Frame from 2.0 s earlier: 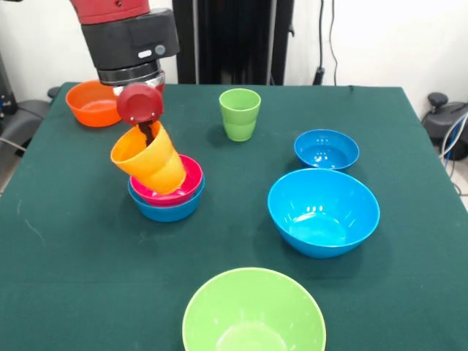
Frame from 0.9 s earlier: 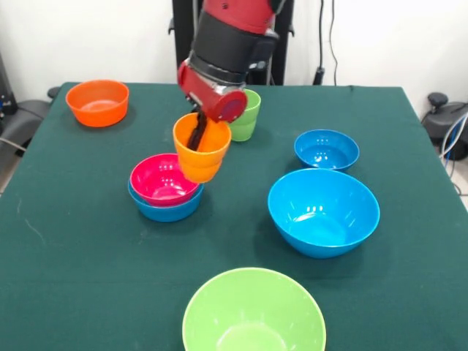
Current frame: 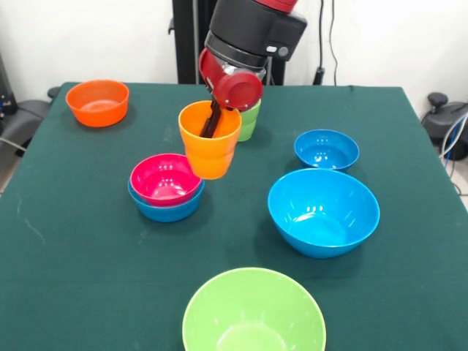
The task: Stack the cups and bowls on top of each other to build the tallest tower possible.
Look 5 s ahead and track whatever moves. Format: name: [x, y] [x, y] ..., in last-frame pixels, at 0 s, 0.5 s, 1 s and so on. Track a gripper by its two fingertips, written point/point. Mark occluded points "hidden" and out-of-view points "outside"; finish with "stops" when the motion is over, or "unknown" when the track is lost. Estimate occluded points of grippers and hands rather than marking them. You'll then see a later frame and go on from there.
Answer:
orange plastic cup: [210, 139] [222, 149] [243, 159] [262, 166] [266, 167] [253, 166] [224, 163] [189, 164] [135, 168] [131, 177] [138, 183]
pink bowl: [167, 180] [167, 180] [167, 180] [167, 180] [167, 180] [167, 180] [167, 180] [167, 180] [165, 180] [155, 179] [151, 184]
small blue bowl: [167, 193] [167, 193] [167, 193] [167, 193] [167, 193] [167, 193] [167, 193] [167, 193] [166, 192] [160, 187] [155, 187]
gripper: [204, 142]/[204, 142] [220, 152]/[220, 152] [244, 163]/[244, 163] [266, 170]/[266, 170] [265, 169]/[265, 169] [246, 167]/[246, 167] [225, 165]/[225, 165] [190, 166]/[190, 166] [133, 168]/[133, 168] [137, 178]/[137, 178] [144, 183]/[144, 183]

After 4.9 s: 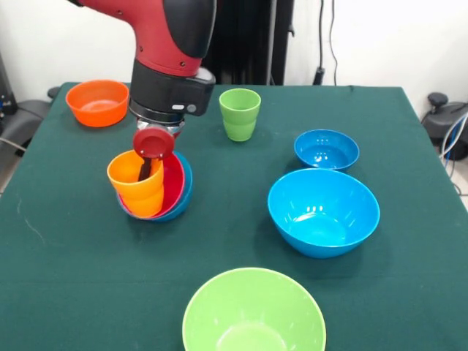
orange plastic cup: [137, 183] [146, 185] [147, 177] [143, 158] [151, 146] [145, 151] [108, 153] [89, 150] [94, 152] [97, 143] [79, 136]
pink bowl: [151, 184] [154, 184] [150, 179] [150, 178] [150, 178] [149, 178] [141, 178] [138, 184] stops
small blue bowl: [155, 186] [154, 188] [152, 191] [151, 191] [151, 191] [151, 191] [146, 190] [142, 195] stops
gripper: [141, 183]/[141, 183] [151, 186]/[151, 186] [152, 179]/[152, 179] [147, 160]/[147, 160] [155, 147]/[155, 147] [150, 153]/[150, 153] [113, 154]/[113, 154] [93, 151]/[93, 151] [101, 153]/[101, 153] [101, 146]/[101, 146] [79, 141]/[79, 141]

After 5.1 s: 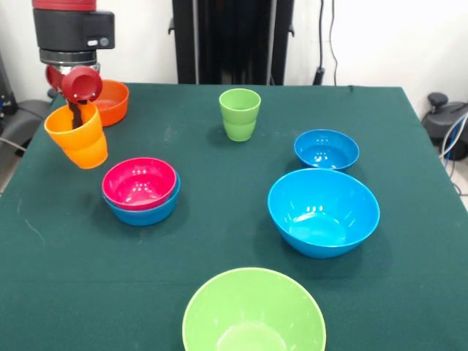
orange plastic cup: [78, 135] [91, 142] [79, 156] [62, 150] [50, 142] [48, 166] [53, 189] [49, 203] [47, 208] [56, 211] [60, 213]
gripper: [78, 140]/[78, 140] [89, 148]/[89, 148] [83, 168]/[83, 168] [63, 159]/[63, 159] [48, 146]/[48, 146] [44, 170]/[44, 170] [56, 198]/[56, 198] [48, 210]/[48, 210] [46, 215]/[46, 215] [54, 209]/[43, 206] [62, 201]/[43, 197]

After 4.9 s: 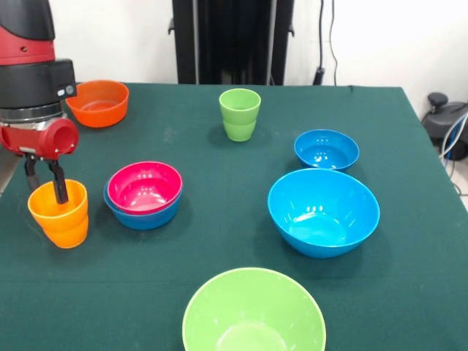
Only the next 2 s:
gripper: [62, 202]/[43, 198] [60, 195]/[41, 191] [69, 169]/[48, 166] [99, 154]/[78, 150] [131, 160]/[113, 156]

